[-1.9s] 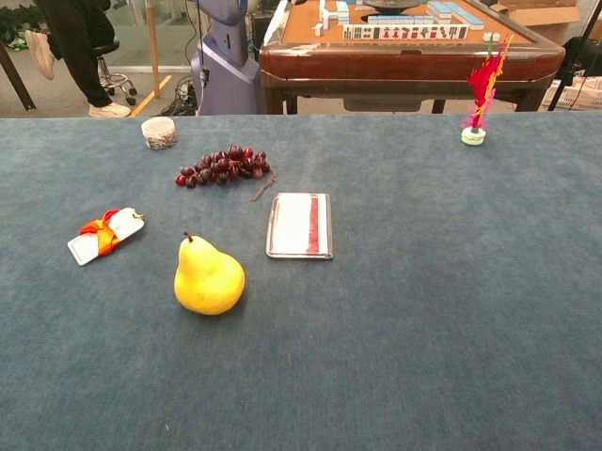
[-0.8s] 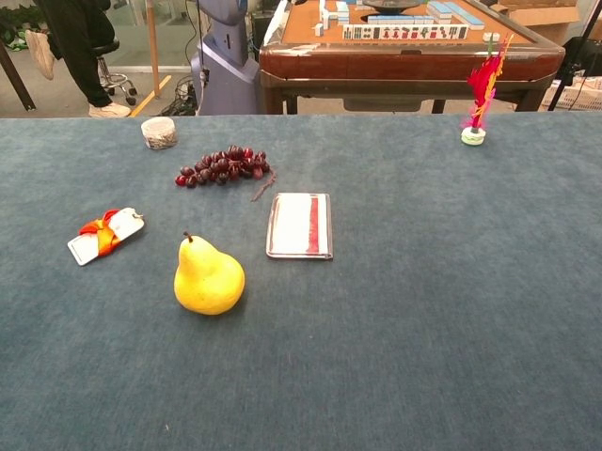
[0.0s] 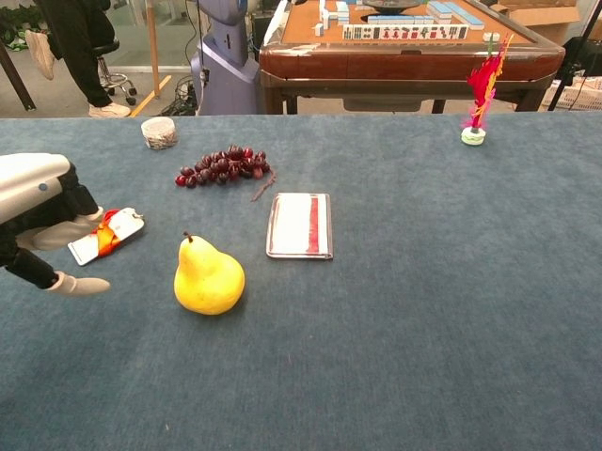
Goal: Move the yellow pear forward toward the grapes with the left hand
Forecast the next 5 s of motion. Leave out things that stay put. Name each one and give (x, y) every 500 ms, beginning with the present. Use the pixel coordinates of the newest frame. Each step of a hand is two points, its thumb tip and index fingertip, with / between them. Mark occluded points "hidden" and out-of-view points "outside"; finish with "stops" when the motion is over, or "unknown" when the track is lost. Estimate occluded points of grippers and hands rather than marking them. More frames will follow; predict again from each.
yellow pear: (208, 277) (208, 277) (208, 277) (208, 277) (211, 271) (209, 272) (207, 276) (207, 277) (209, 271) (214, 254) (218, 247)
left robot hand: (108, 286)/(36, 242) (150, 294)/(92, 250) (175, 298)/(125, 255) (189, 292)/(141, 253) (181, 285)/(182, 243) (176, 282)/(222, 176) (192, 301)/(249, 185) (208, 313)/(262, 201) (213, 302)/(260, 195) (208, 284)/(250, 180) (209, 277)/(249, 179)

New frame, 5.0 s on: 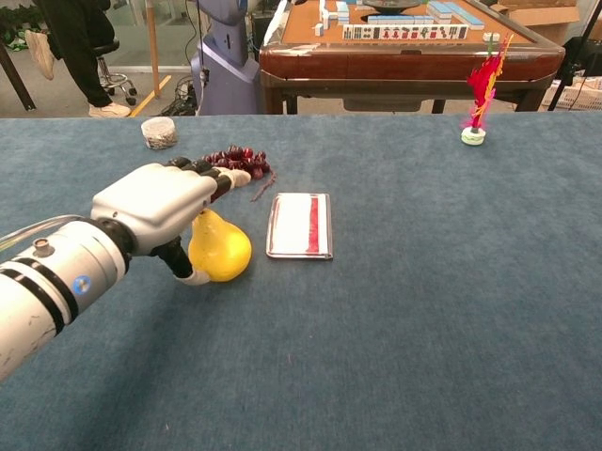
yellow pear: (218, 247) (225, 241) (224, 241) (224, 241) (230, 228) (232, 220) (231, 220) (230, 220) (228, 213) (225, 208) (225, 207)
left robot hand: (209, 277)/(249, 179) (203, 266)/(241, 170) (213, 273)/(260, 172) (224, 272)/(266, 174) (223, 257)/(258, 162) (222, 248)/(255, 153) (230, 252)/(264, 155) (239, 252)/(271, 157) (235, 240)/(258, 149) (208, 234)/(228, 140) (128, 232)/(155, 132)

